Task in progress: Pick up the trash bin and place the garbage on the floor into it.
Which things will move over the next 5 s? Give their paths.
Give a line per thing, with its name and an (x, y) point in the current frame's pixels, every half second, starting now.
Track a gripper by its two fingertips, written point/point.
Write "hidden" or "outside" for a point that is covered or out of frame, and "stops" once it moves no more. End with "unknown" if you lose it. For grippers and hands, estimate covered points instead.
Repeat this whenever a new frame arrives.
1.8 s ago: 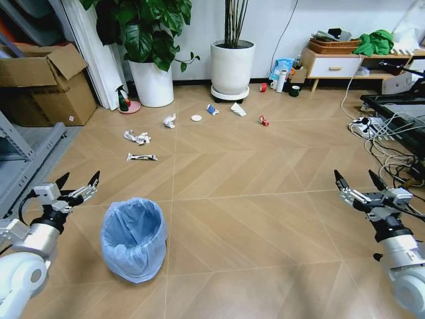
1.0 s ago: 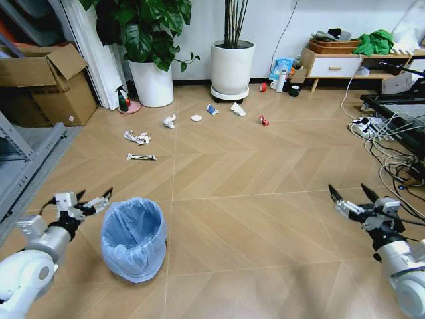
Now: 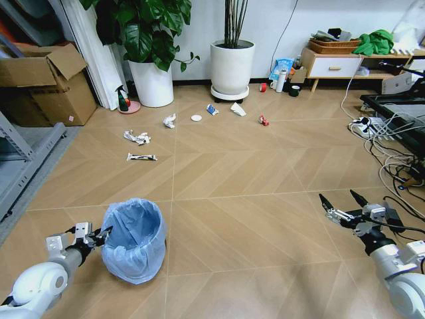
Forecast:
trash bin with blue liner: (134, 241) (133, 234) (132, 225) (131, 213) (131, 209) stops
long black and white wrapper: (142, 158) (142, 158) (143, 159) (144, 161) (147, 165) (152, 169) (155, 176) (160, 186) (169, 203) (182, 222) (197, 246)
crumpled white and brown paper: (137, 138) (137, 138) (138, 139) (139, 140) (142, 143) (146, 147) (148, 152) (152, 160) (161, 173) (173, 188) (184, 206)
crumpled white tissue: (170, 121) (170, 121) (171, 122) (172, 124) (175, 126) (179, 129) (182, 133) (187, 140) (196, 150) (208, 161) (222, 175)
robot's left gripper: (104, 229)/(111, 228) (112, 226)/(112, 226) (91, 186)/(91, 186) (100, 196)/(100, 196) stops
robot's right gripper: (349, 192)/(323, 196) (350, 192)/(323, 197) (359, 197)/(331, 200) (361, 200)/(333, 203) (360, 199)/(331, 203) (360, 198)/(331, 202) stops

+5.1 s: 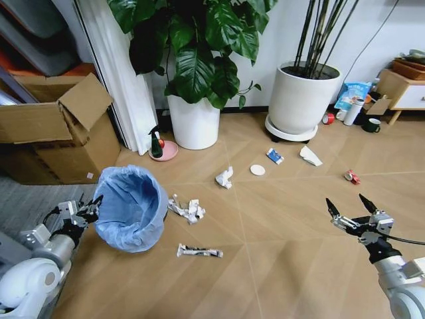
trash bin with blue liner: (131, 209) (131, 210) (133, 211) (133, 217) (131, 222) (131, 223) (130, 222) (129, 220) (129, 221) (127, 221) (139, 232)
long black and white wrapper: (200, 252) (208, 284) (208, 288) (208, 288) (208, 288) (208, 288) (208, 288) (207, 289) (205, 290) (214, 248) (207, 184)
crumpled white and brown paper: (187, 210) (192, 233) stops
crumpled white tissue: (224, 178) (233, 195) stops
robot's left gripper: (101, 198)/(101, 198) (101, 199)/(101, 199) (104, 197)/(104, 197) (107, 206)/(107, 206) (104, 206)/(104, 206) (104, 208)/(104, 208) (101, 206)/(102, 206) (101, 206)/(101, 206) (101, 205)/(101, 205) (101, 205)/(101, 205) (116, 215)/(117, 215)
robot's right gripper: (357, 196)/(329, 200) (355, 196)/(327, 201) (330, 203)/(308, 215) (262, 226)/(256, 246) (228, 247)/(230, 271) (222, 269)/(227, 293) (211, 277)/(217, 301) (210, 286)/(216, 303) (212, 288)/(213, 292) (219, 250)/(219, 250) (216, 180)/(216, 181)

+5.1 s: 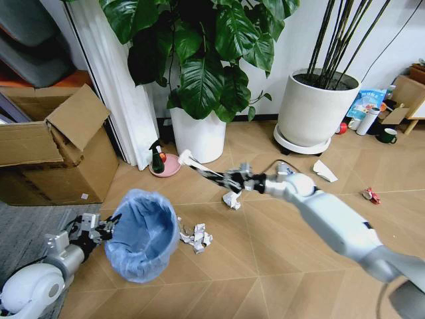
trash bin with blue liner: (142, 235) (149, 235) (149, 235) (144, 231) (139, 219) (139, 214) (141, 215) (141, 215) (141, 214) (141, 215) (138, 219)
long black and white wrapper: (205, 171) (130, 182) (130, 211) (138, 237) (142, 236) (143, 231) (144, 233) (144, 232) (144, 231) (145, 233) (141, 236)
crumpled white and brown paper: (192, 236) (192, 236) (192, 236) (192, 236) (192, 236) (192, 236) (192, 236) (192, 236) (192, 236) (191, 234) (196, 213)
robot's left gripper: (120, 216)/(121, 216) (127, 214)/(127, 214) (125, 212)/(125, 212) (125, 214)/(126, 214) (110, 197)/(110, 197) (115, 199)/(115, 199) (117, 197)/(117, 197) (116, 196)/(116, 196) (116, 196)/(116, 196) (116, 197)/(117, 197) (115, 200)/(116, 200)
robot's right gripper: (206, 176)/(206, 176) (141, 191)/(141, 191) (132, 207)/(132, 213) (140, 195)/(139, 214) (209, 186)/(204, 204) (209, 221)/(204, 240) (208, 224)/(203, 243) (206, 226)/(201, 244) (204, 236)/(201, 244) (203, 239)/(203, 239) (199, 224)/(199, 224)

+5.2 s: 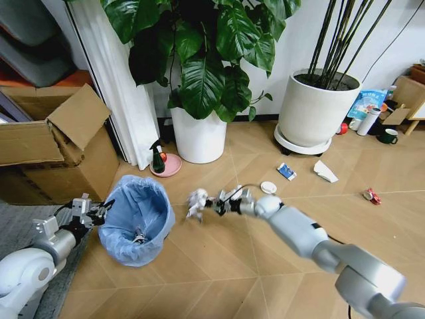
trash bin with blue liner: (137, 220) (143, 225) (149, 230) (158, 230) (163, 226) (159, 228) (155, 229) (153, 224) (153, 218) stops
long black and white wrapper: (139, 237) (145, 242) (151, 246) (159, 245) (164, 241) (160, 242) (156, 243) (157, 239) (157, 233) (159, 232) (161, 234)
crumpled white and brown paper: (197, 204) (196, 182) (196, 159) (188, 152) (174, 170) (162, 193) (155, 215) (161, 217) (160, 211) stops
robot's left gripper: (113, 202)/(113, 202) (114, 210)/(115, 210) (127, 218)/(128, 218) (139, 206)/(139, 206) (146, 203)/(146, 203) (137, 202)/(137, 202) (135, 205)/(135, 205) (133, 203)/(133, 203) (132, 194)/(132, 194) (132, 196)/(132, 196) (134, 199)/(134, 199)
robot's right gripper: (201, 206)/(201, 207) (219, 170)/(219, 170) (212, 136)/(212, 136) (196, 126)/(196, 127) (176, 149)/(176, 149) (151, 182)/(151, 182) (149, 188)/(149, 197) (165, 167)/(164, 189) (240, 160)/(227, 172) (274, 187)/(257, 192) (285, 200)/(266, 203)

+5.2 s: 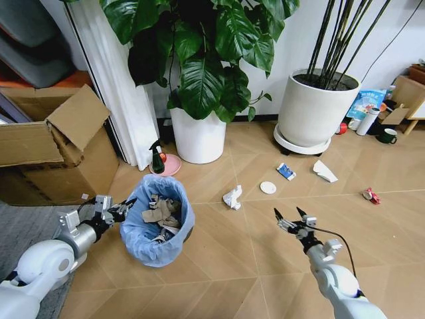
trash bin with blue liner: (157, 220) (157, 221) (157, 221) (158, 222) (158, 222) (159, 224) (159, 228) (160, 231) (160, 232) (156, 237) (155, 237)
long black and white wrapper: (161, 235) (161, 237) (161, 236) (162, 236) (162, 237) (162, 239) (162, 244) (162, 248) (161, 250) (158, 255) (156, 254)
crumpled white and brown paper: (163, 213) (162, 215) (162, 214) (163, 214) (163, 215) (164, 216) (164, 221) (165, 224) (165, 225) (162, 230) (160, 229)
crumpled white tissue: (232, 197) (232, 197) (234, 205) (236, 220) (238, 236) (240, 248) (241, 256) (242, 261) stops
robot's left gripper: (134, 200)/(135, 200) (134, 202)/(135, 202) (135, 201)/(135, 201) (135, 201)/(135, 201) (136, 202)/(136, 202) (136, 202)/(136, 203) (137, 203)/(137, 203) (140, 207)/(140, 207) (140, 209)/(140, 209) (137, 215)/(137, 215) (135, 214)/(135, 214)
robot's right gripper: (292, 206)/(273, 208) (304, 211)/(284, 213) (303, 212)/(283, 214) (300, 212)/(281, 214) (300, 211)/(281, 213) (298, 212)/(280, 214) (297, 213)/(278, 216) (268, 235)/(253, 242) (274, 250)/(260, 264) (284, 264)/(275, 281) (258, 265)/(250, 280)

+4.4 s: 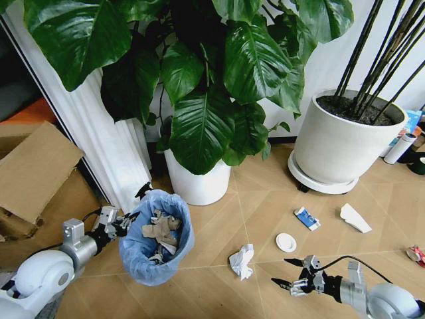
trash bin with blue liner: (157, 237) (155, 237) (154, 237) (154, 236) (154, 235) (155, 237) (158, 241) (164, 245) (170, 246) (175, 252) (176, 251)
long black and white wrapper: (158, 255) (157, 254) (155, 255) (155, 253) (155, 252) (156, 253) (159, 258) (164, 263) (171, 265) (175, 269) (176, 269)
crumpled white and brown paper: (163, 230) (161, 229) (159, 229) (159, 228) (159, 227) (161, 229) (164, 233) (170, 238) (176, 240) (181, 245) (182, 245)
crumpled white tissue: (242, 261) (242, 261) (242, 261) (239, 257) (240, 257) (241, 260) (241, 231) (234, 204) (189, 207) (177, 212) (175, 219)
robot's left gripper: (137, 214)/(138, 214) (135, 214)/(136, 214) (135, 214)/(135, 214) (135, 213)/(135, 213) (135, 212)/(135, 212) (135, 213)/(135, 213) (136, 216)/(136, 216) (148, 221)/(148, 221) (152, 216)/(152, 217) (158, 224)/(158, 224) (159, 224)/(159, 224)
robot's right gripper: (283, 261)/(274, 278) (263, 265)/(254, 280) (246, 266)/(237, 281) (243, 260)/(230, 271) (243, 263)/(233, 270) (238, 266)/(236, 267) (242, 256)/(242, 256) (238, 217)/(238, 218) (194, 223)/(194, 224) (186, 227)/(186, 227) (183, 228)/(186, 238)

